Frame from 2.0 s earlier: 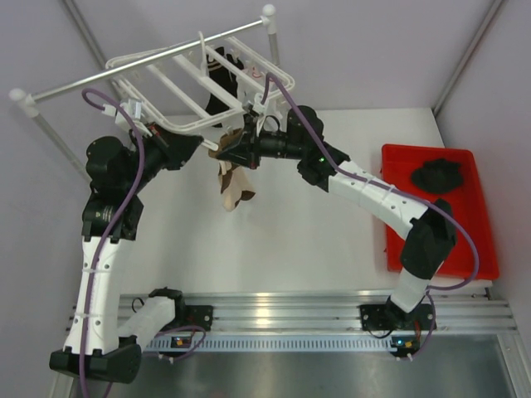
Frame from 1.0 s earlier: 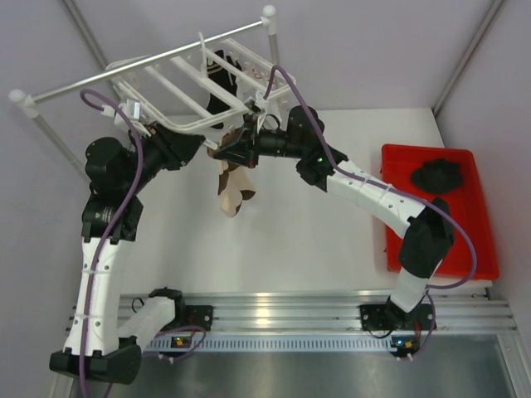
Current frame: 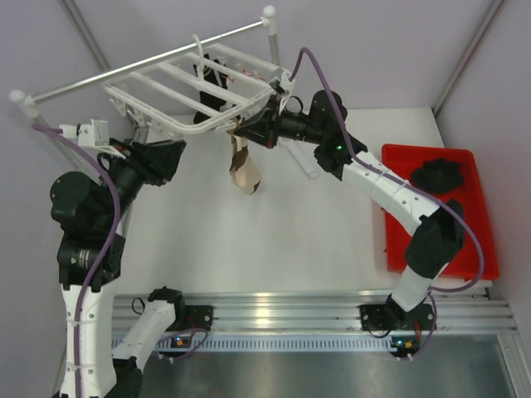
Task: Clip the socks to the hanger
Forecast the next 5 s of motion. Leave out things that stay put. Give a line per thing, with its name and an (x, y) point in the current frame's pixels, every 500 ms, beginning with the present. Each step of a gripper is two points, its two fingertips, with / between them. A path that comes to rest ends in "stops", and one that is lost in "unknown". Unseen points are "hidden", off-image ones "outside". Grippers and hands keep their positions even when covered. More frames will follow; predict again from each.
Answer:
white clip hanger: (195, 89) (192, 89) (190, 91) (188, 91) (186, 92) (185, 92) (184, 92) (183, 92) (183, 91) (179, 93) (176, 93)
robot's left gripper: (171, 139)/(183, 139) (178, 138)/(188, 137) (176, 139)/(184, 138) (176, 142)/(187, 142) (174, 140)/(187, 140) (185, 133)/(191, 133) (192, 134)/(195, 134) (194, 135)/(196, 135) (196, 136)/(197, 137) (199, 138)/(200, 138) (200, 139)/(202, 139)
robot's right gripper: (235, 129)/(235, 128) (237, 129)/(238, 128) (240, 128)/(241, 126) (242, 127)/(242, 126) (244, 129)/(244, 128) (245, 131)/(245, 130) (252, 134)/(256, 126) (220, 170)/(224, 151) (206, 162)/(211, 144) (203, 154)/(207, 141) (198, 159)/(203, 142)

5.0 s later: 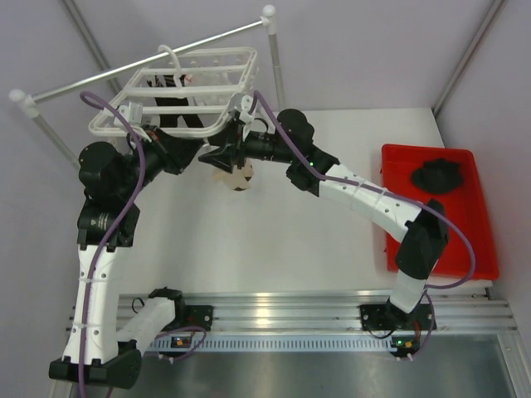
white clip hanger: (176, 93) (173, 94) (170, 96) (170, 95) (169, 95) (168, 95) (169, 95) (165, 97) stops
beige and brown patterned sock: (236, 156) (236, 164) (236, 164) (235, 167) (236, 165) (238, 168) (236, 165) stops
robot's left gripper: (200, 139)/(202, 139) (192, 141)/(202, 142) (195, 153)/(203, 156) (201, 146)/(206, 149) (202, 151)/(205, 153) (203, 149)/(203, 149) (201, 147)/(202, 147) (184, 153)/(195, 153) (185, 161)/(195, 158) (191, 155)/(199, 153) (192, 155)/(198, 153)
robot's right gripper: (198, 158)/(202, 143) (200, 156)/(201, 150) (203, 164)/(204, 159) (202, 167)/(203, 162) (203, 167)/(204, 162) (206, 166)/(209, 153) (204, 160)/(205, 156) (202, 159)/(202, 155) (200, 163)/(200, 159) stops

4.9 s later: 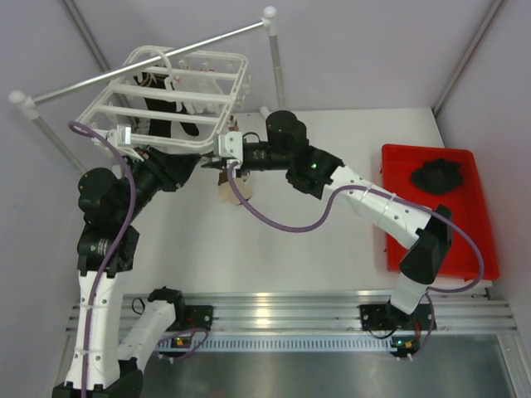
dark grey sock: (437, 176) (437, 176) (437, 176) (437, 176) (437, 176) (437, 176) (437, 176) (437, 176) (434, 178) (420, 201) (420, 210)
dark grey sock: (437, 177) (437, 177) (437, 177) (437, 177) (437, 177) (437, 177) (437, 177) (437, 177) (433, 179) (418, 203) (410, 201)
robot's left gripper: (192, 154)/(198, 153) (194, 154)/(198, 153) (196, 154)/(200, 153) (195, 155)/(201, 154) (197, 152)/(197, 152) (198, 151)/(198, 151) (200, 149)/(200, 149) (202, 151)/(202, 151) stops
robot's right gripper: (201, 164)/(200, 160) (202, 172)/(201, 155) (203, 163)/(203, 159) (203, 163)/(203, 158) (204, 177)/(205, 152) (259, 194)/(266, 159) (379, 166)/(402, 156) (414, 155)/(435, 155) (419, 170)/(438, 174) (403, 200)/(404, 200) (422, 197)/(436, 186)

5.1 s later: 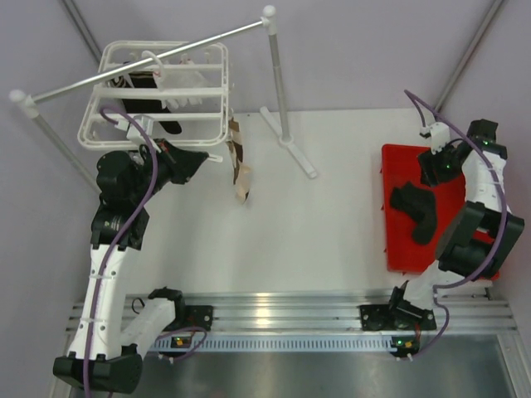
dark grey sock: (421, 211) (421, 211) (421, 211) (426, 196) (370, 166) (274, 187) (241, 176) stops
robot's right gripper: (422, 183)/(436, 175) (407, 188)/(419, 186) (406, 188)/(408, 187) (421, 170)/(422, 170) (389, 134)/(389, 134) (271, 159)/(272, 158) (235, 153)/(235, 152) (225, 149)/(225, 148) stops

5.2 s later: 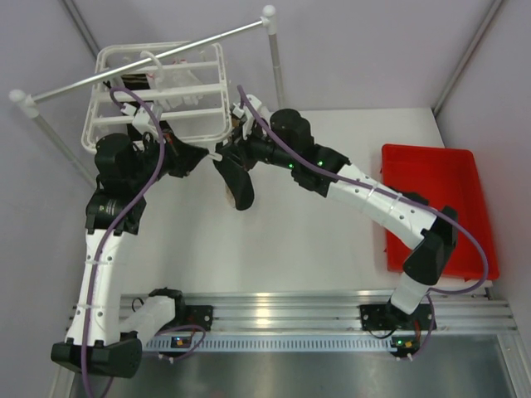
beige and brown patterned sock: (237, 161) (241, 158) (242, 156) (246, 153) (245, 152) (245, 154) (242, 158) (244, 149) (244, 137) (238, 132) (242, 141)
dark grey sock: (236, 177) (236, 177) (237, 175) (239, 170) (241, 166) (231, 168) (220, 175) (228, 170) (236, 163) (237, 162) (234, 164)
robot's left gripper: (205, 149)/(205, 149) (205, 150)/(205, 150) (201, 150)/(208, 150) (194, 147)/(203, 148) (183, 149)/(191, 151) (187, 149)/(195, 151) (191, 146)/(199, 148) (198, 141)/(205, 142) (200, 134)/(207, 135) stops
robot's right gripper: (220, 151)/(221, 150) (218, 152)/(219, 151) (216, 154)/(216, 153) (227, 142)/(227, 141) (233, 135)/(234, 135) (236, 143)/(241, 137) (235, 163)/(241, 151) (204, 187)/(212, 171) (198, 165)/(213, 150) (196, 142)/(208, 131) (202, 145)/(206, 140)

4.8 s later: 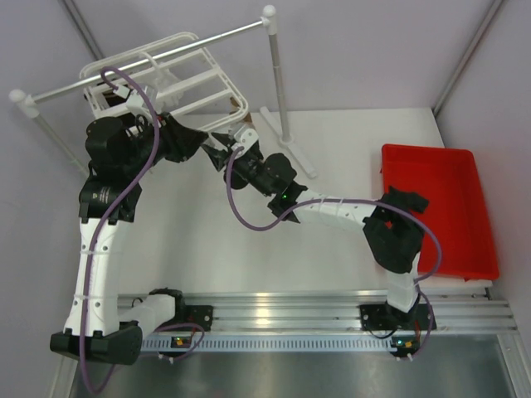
white clip hanger: (162, 90) (161, 93) (162, 98) (163, 98) (162, 99) (163, 98) (166, 97) (169, 97) stops
beige and brown patterned sock: (242, 136) (241, 146) (240, 149) (239, 151) (246, 155) (241, 153) (245, 155) (248, 158) (249, 159) (250, 158) (250, 154)
dark grey sock: (237, 162) (232, 167) (232, 170) (229, 174) (227, 179) (227, 178) (227, 176) (227, 175) (227, 176) (229, 174) (234, 169)
robot's left gripper: (199, 132)/(206, 133) (196, 135)/(204, 135) (188, 146)/(201, 147) (183, 151)/(197, 152) (184, 152)/(198, 153) (186, 151)/(201, 151) (184, 152)/(199, 152) (186, 151)/(200, 151) (190, 149)/(198, 149) (193, 147)/(195, 147) (194, 146)/(196, 146)
robot's right gripper: (202, 143)/(211, 133) (201, 151)/(203, 147) (194, 157)/(195, 152) (195, 164)/(196, 158) (195, 162)/(196, 156) (196, 162)/(197, 157) (195, 161)/(197, 156) (195, 159)/(196, 154) (195, 160)/(196, 155) (194, 173)/(198, 152) (257, 173)/(269, 139)

